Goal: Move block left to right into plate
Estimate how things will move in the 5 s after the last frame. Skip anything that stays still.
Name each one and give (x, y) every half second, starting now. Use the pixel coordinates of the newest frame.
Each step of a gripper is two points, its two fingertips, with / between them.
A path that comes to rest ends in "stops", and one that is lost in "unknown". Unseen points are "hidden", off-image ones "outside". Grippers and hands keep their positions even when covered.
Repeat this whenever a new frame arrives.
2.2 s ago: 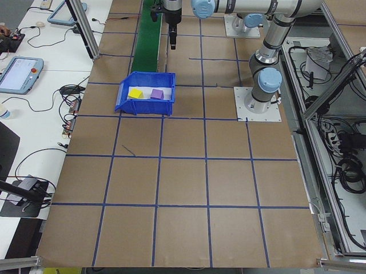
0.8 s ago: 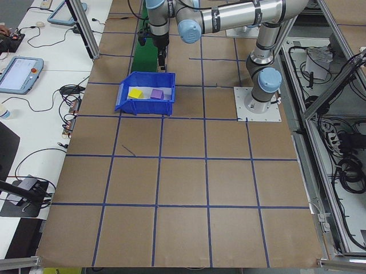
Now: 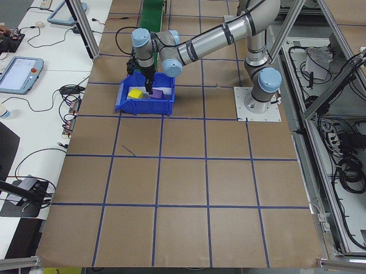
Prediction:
purple block: (157, 95) (157, 95) (157, 95) (157, 95) (151, 83) (148, 68) (145, 54) (145, 55) (145, 56) (146, 52) (146, 49)
robot's left gripper: (151, 93)/(152, 81) (152, 97)/(155, 85) (156, 98)/(157, 89) (156, 98)/(157, 94) (150, 85)/(151, 82) (145, 53)/(147, 50) (145, 53)/(146, 49) (145, 59)/(149, 48) (142, 56)/(146, 46) (138, 69)/(141, 58) (136, 81)/(141, 71)

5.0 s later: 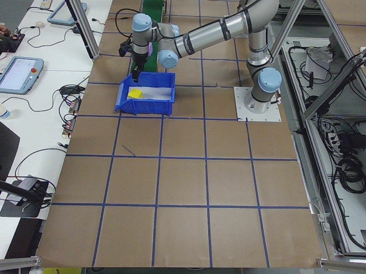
purple block: (146, 49) (147, 45) (147, 41) (148, 37) (148, 34) (149, 31) (149, 29) (149, 26) (150, 23) hidden hidden
yellow block: (136, 95) (136, 95) (136, 95) (136, 95) (136, 95) (136, 95) (136, 95) (135, 94) (135, 93) (139, 78) (143, 62)
robot's left gripper: (136, 81)/(141, 71) (131, 90)/(139, 81) (132, 94)/(141, 85) (131, 95)/(140, 86) (130, 95)/(140, 86) (130, 96)/(140, 87) (131, 97)/(140, 88) (134, 98)/(140, 93) (132, 87)/(136, 83) (135, 56)/(140, 53) (144, 48)/(148, 44)
robot's right gripper: outside outside outside outside outside (153, 4)/(154, 2) (153, 7)/(155, 5) (153, 6)/(155, 4) (152, 4)/(154, 2) (150, 7)/(152, 3) (148, 13)/(151, 8)

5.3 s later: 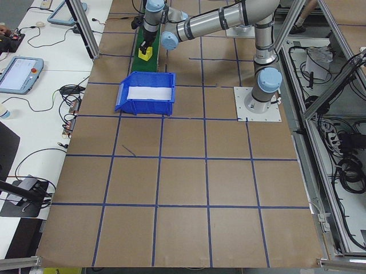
yellow block: (145, 53) (145, 55) (145, 57) (145, 53) (146, 50) (146, 47) (147, 43) (147, 40) (148, 37) (148, 34) (148, 31)
robot's left gripper: (144, 55)/(148, 50) (141, 60)/(149, 51) (145, 54)/(152, 46) (167, 52)/(172, 41) (173, 52)/(177, 40) stops
robot's right gripper: (148, 15)/(151, 10) (149, 18)/(151, 13) (152, 17)/(153, 16) (151, 11)/(152, 9) outside outside outside outside outside outside outside

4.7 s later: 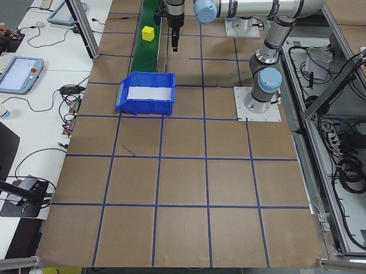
yellow block: (148, 33) (149, 30) (149, 27) (149, 24) (150, 21) (150, 18) (151, 16) (151, 14) (151, 13) (152, 6) hidden
robot's right gripper: outside outside (158, 4)/(158, 0) (154, 8)/(156, 4) (153, 7)/(155, 3) (149, 11)/(152, 7) (147, 16)/(151, 11) (150, 18)/(152, 14) (152, 18)/(153, 16) (152, 10)/(152, 8) outside

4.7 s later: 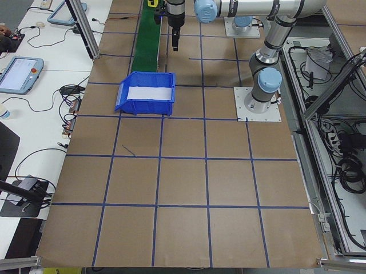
robot's right gripper: (155, 2)/outside outside outside outside outside outside outside outside outside outside outside

